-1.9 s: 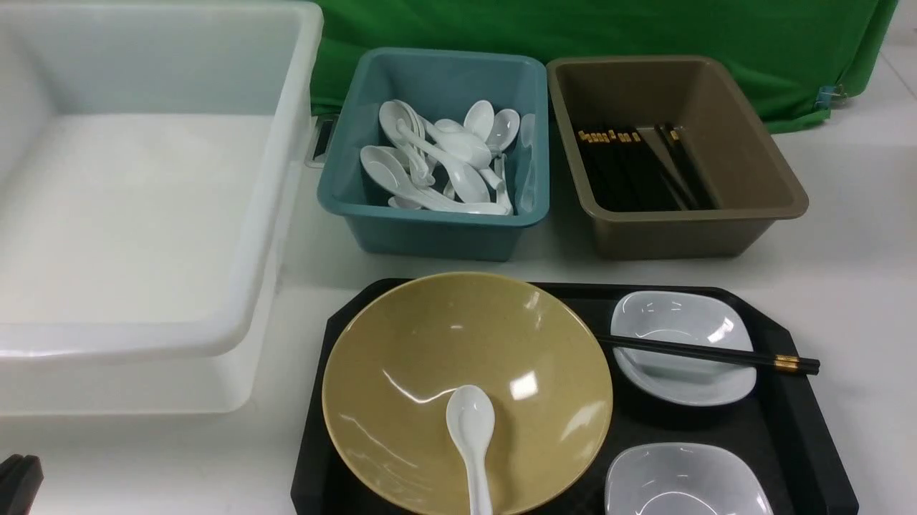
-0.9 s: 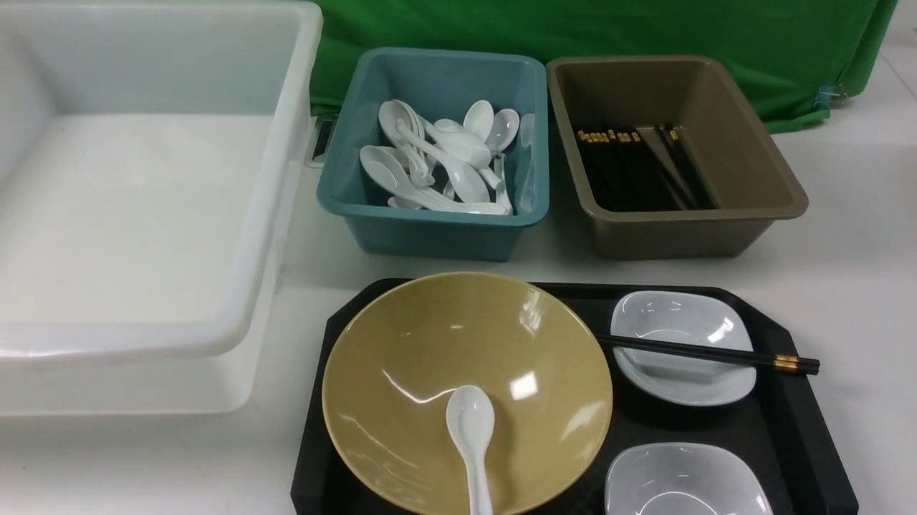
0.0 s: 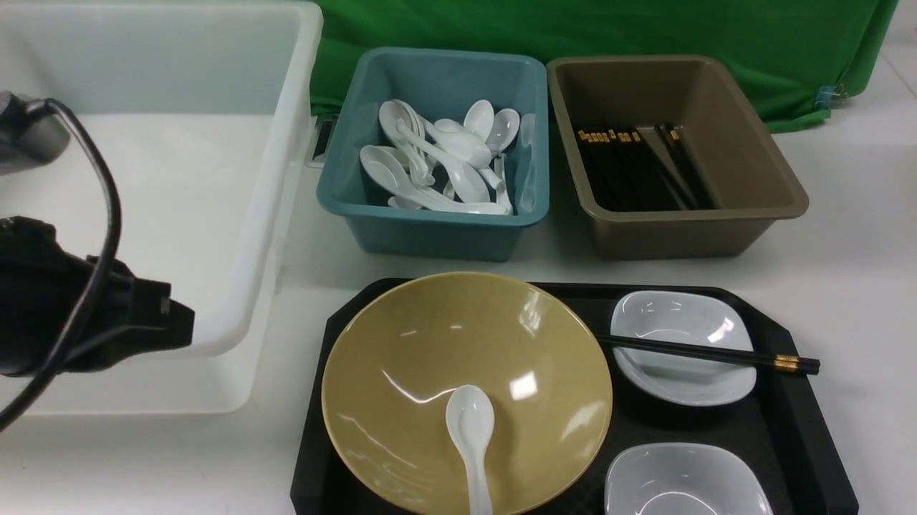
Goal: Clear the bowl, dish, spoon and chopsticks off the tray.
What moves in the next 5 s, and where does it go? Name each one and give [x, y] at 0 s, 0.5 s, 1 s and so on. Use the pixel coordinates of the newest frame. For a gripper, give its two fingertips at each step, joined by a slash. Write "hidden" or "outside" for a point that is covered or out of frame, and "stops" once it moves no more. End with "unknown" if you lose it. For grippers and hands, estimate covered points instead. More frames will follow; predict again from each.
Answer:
black chopsticks: [711, 353] [711, 353] [711, 353] [715, 357] [734, 314] [719, 94] [660, 126] [676, 175] stops
white spoon: [473, 449] [473, 449] [473, 449] [473, 449] [473, 449] [473, 449] [473, 449] [473, 449] [473, 450] [471, 452] [491, 408]
robot's left gripper: [180, 324]/[181, 324] [229, 306]/[229, 306] [348, 349]/[348, 349] [336, 343]/[336, 343] [339, 329]/[339, 329] [343, 307]/[344, 308] [342, 309]/[342, 309] [380, 358]/[381, 358] [458, 423]/[513, 427] [451, 461]/[504, 463] [484, 416]/[505, 418]
robot's right gripper: outside [848, 335]/[848, 335] [697, 354]/[720, 312] [682, 370]/[691, 350] [716, 361]/[720, 353] [699, 40]/[708, 35] [641, 135]/[652, 132] [756, 110]/[764, 108] [837, 111]/[850, 107] [841, 94]/[857, 88] [841, 94]/[860, 87]

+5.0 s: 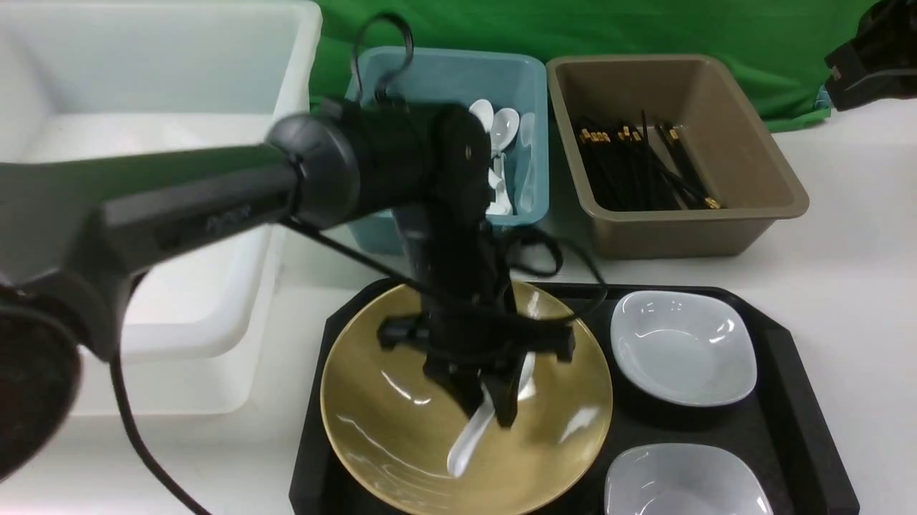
white spoon: [491, 408] [457, 94] [456, 157] [461, 186] stops
large yellow bowl: [467, 393] [467, 393] [467, 393] [467, 393] [467, 393] [476, 395] [467, 355] [411, 227] [192, 176] [30, 223] [24, 245]
robot's left gripper: [484, 416]/[505, 418] [463, 66]/[483, 67] [426, 114]/[460, 117] [380, 121]/[384, 122] [362, 287]/[401, 308] [377, 339]/[412, 356] [378, 299]/[383, 301] [308, 186]/[312, 186] outside outside outside
robot's right gripper: [841, 94]/[860, 87] [846, 78]/[866, 70] [843, 82]/[866, 71] [839, 98]/[863, 86] [795, 93]/[817, 85] [793, 93]/[815, 85] [791, 97]/[813, 89] [791, 97]/[812, 89] [790, 97]/[811, 89] [769, 102]/[789, 93] [772, 111]/[792, 102]

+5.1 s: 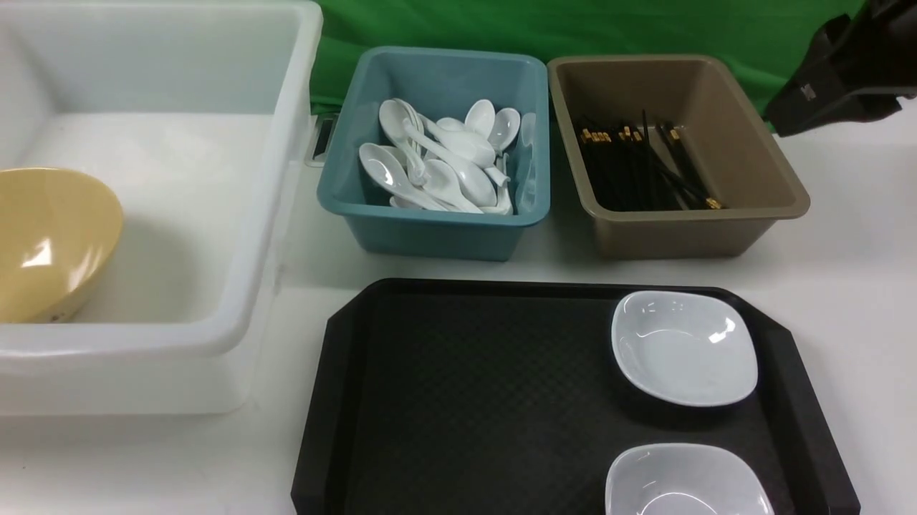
small white dish: [689, 498] [689, 498] [681, 480] [655, 425] [630, 370] [509, 273] [195, 94] [169, 112] [205, 167] [202, 183] [199, 190]
robot's left gripper: outside [388, 84]/[389, 84] [602, 435]/[653, 478] [616, 426]/[674, 469] [624, 470]/[638, 479] [439, 131]/[442, 131] [28, 76]/[31, 74] [145, 123]/[148, 121] [147, 170]/[167, 154] [118, 108]/[146, 94] [409, 61]/[410, 61]
robot's right gripper: [780, 119]/[800, 109] [894, 134]/outside outside outside outside outside outside outside outside outside outside

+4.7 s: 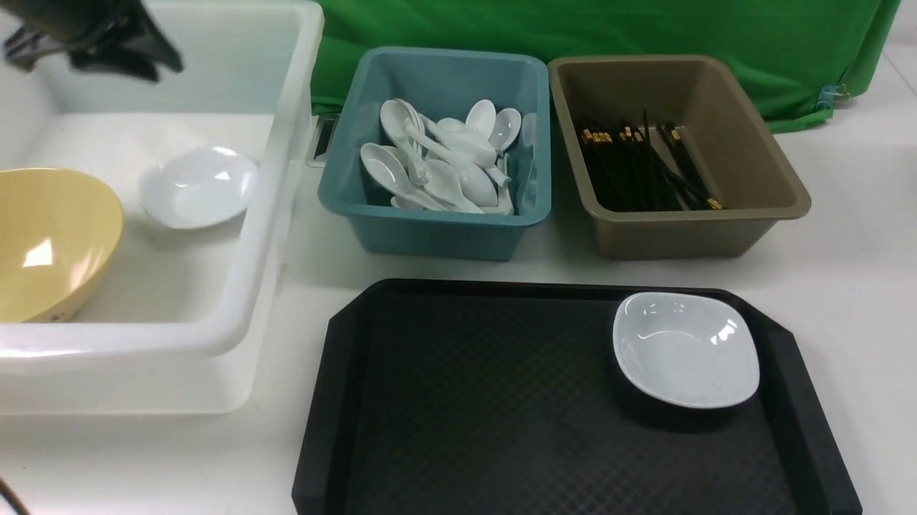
small white dish: [683, 348] [683, 348] [686, 351] [680, 336] [561, 198] [262, 116] [179, 127] [198, 186] stops
robot's left gripper: [167, 68]/[185, 58] [595, 206]/[606, 208] [600, 314]/[661, 331] [642, 346]/[651, 348] [530, 118]/[532, 117] [50, 16]/[53, 15] [147, 139]/[149, 139] [106, 140]/[142, 130] outside [42, 89]/[42, 89] [36, 386]/[37, 386]

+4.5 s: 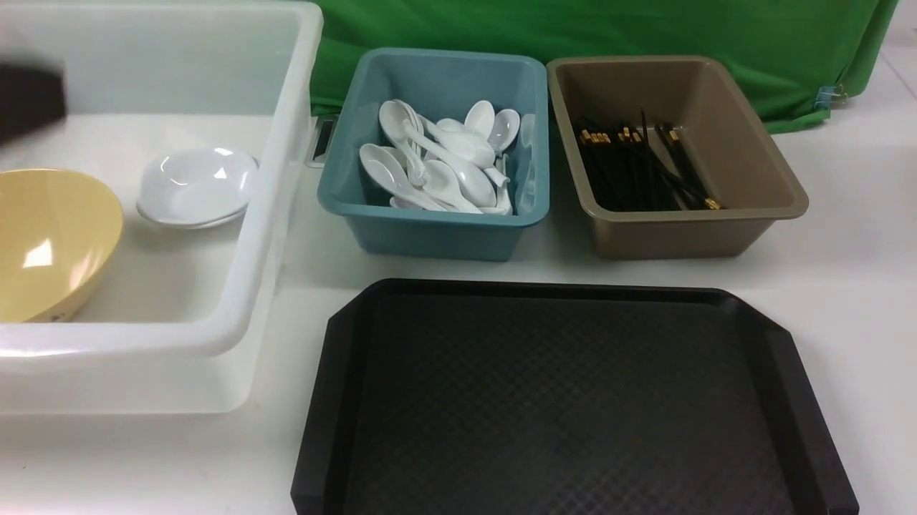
robot's left gripper: [42, 89]/[42, 89] [36, 386]/[37, 386] [47, 401]/[48, 402] outside [10, 470]/[12, 470] stops

